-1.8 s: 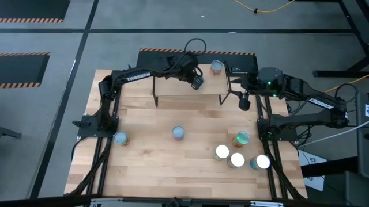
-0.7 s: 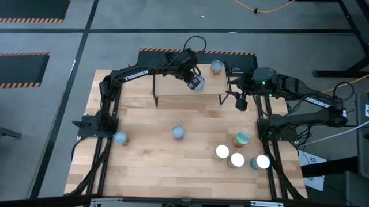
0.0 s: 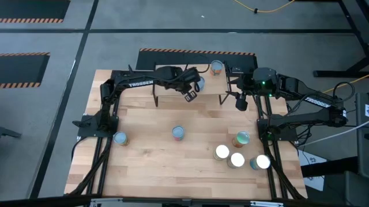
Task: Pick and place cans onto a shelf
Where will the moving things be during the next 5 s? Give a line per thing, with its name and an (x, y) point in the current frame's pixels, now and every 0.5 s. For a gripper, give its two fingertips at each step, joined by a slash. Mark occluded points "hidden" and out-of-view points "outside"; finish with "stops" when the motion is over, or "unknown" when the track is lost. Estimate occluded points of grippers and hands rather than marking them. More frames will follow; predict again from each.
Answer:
red and white striped can: (199, 85) (208, 83) (208, 83) (208, 83) (209, 82) (211, 82) (213, 81) (215, 80) stops
robot's left gripper: (185, 84)/(187, 86) (203, 79)/(205, 81) (207, 76)/(209, 79) (194, 77)/(196, 80) (190, 80)/(191, 83) stops
robot's right gripper: (226, 92)/(228, 83) (226, 92)/(228, 83) (221, 88)/(224, 80) (207, 85)/(210, 77) (203, 83)/(206, 76) (207, 82)/(210, 75) (217, 80)/(221, 73) (220, 77)/(225, 71) (211, 80)/(215, 72) (205, 81)/(208, 74) (211, 79)/(215, 72)

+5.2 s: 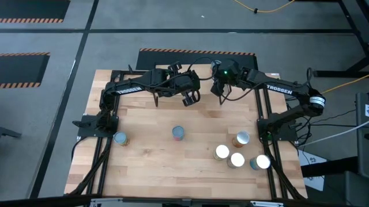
robot's left gripper: (189, 80)/(191, 83) (189, 80)/(191, 83) (190, 80)/(191, 83) (190, 80)/(191, 83) (190, 80)/(191, 83) (189, 83)/(190, 86) (186, 107)/(187, 110) (176, 120)/(176, 123) (174, 124)/(175, 127) (177, 124)/(178, 127) (177, 125)/(178, 128)
robot's right gripper: (213, 79)/(217, 72) (216, 76)/(219, 69) (229, 66)/(234, 59) (228, 70)/(232, 64) (225, 76)/(228, 70) (231, 73)/(235, 66) (229, 87)/(232, 80) (226, 107)/(225, 99) (226, 116)/(224, 107) stops

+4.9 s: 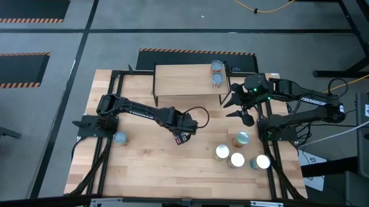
pink and green can: (178, 133) (178, 133) (189, 118) (200, 102) (210, 86) (202, 79) (194, 72) (186, 67) (180, 66) (178, 68) (178, 70)
robot's left gripper: (178, 125)/(179, 127) (176, 125)/(177, 127) (178, 126)/(178, 127) (196, 115)/(197, 116) (204, 78)/(204, 78) (196, 60)/(196, 60) (187, 65)/(187, 66) (179, 62)/(179, 62) (175, 58)/(176, 59) (174, 60)/(174, 60) (175, 61)/(175, 62)
robot's right gripper: (226, 116)/(224, 108) (226, 116)/(224, 108) (229, 102)/(229, 93) (234, 90)/(237, 82) stops

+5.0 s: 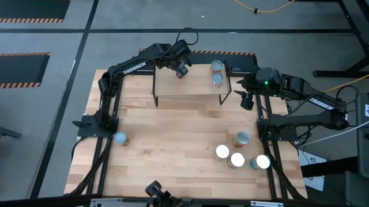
robot's left gripper: (175, 61)/(175, 62) (175, 61)/(177, 62) (178, 59)/(180, 61) (184, 58)/(186, 60) (186, 91)/(187, 95) (177, 122)/(177, 126) (145, 121)/(147, 124) (128, 134)/(131, 137) (124, 138)/(127, 140) stops
robot's right gripper: (234, 91)/(237, 83) (234, 91)/(237, 83) (234, 91)/(237, 83) (234, 99)/(235, 91) (236, 111)/(236, 103) (236, 116)/(236, 108) (236, 119)/(235, 111) (232, 121)/(232, 113) stops

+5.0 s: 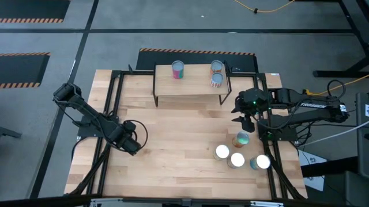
green and brown can: hidden hidden hidden (190, 83) (192, 77) (193, 70) hidden hidden hidden hidden hidden
robot's left gripper: (124, 139)/(125, 140) (146, 142)/(146, 142) (179, 128)/(179, 128) (183, 93)/(183, 93) (187, 82)/(187, 82) (191, 75)/(191, 75) (186, 81)/(186, 81) (178, 86)/(178, 86) (179, 84)/(179, 84) stops

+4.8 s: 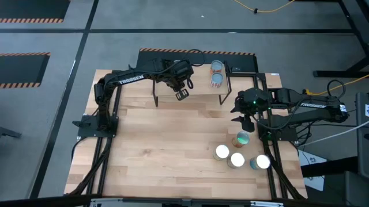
robot's left gripper: (180, 84)/(181, 86) (180, 84)/(182, 87) (180, 84)/(182, 87) (183, 78)/(185, 82) (188, 100)/(189, 104) (193, 121)/(193, 125) (194, 124)/(194, 128) (194, 124)/(194, 128) (194, 124)/(194, 128) (188, 117)/(188, 122) (180, 123)/(180, 128)
robot's right gripper: (232, 121)/(231, 113) (232, 121)/(231, 113) (232, 121)/(231, 113) (232, 121)/(231, 113) (231, 125)/(229, 118) (227, 141)/(224, 133) (224, 151)/(221, 143) (221, 149)/(218, 141) (221, 149)/(219, 144) stops

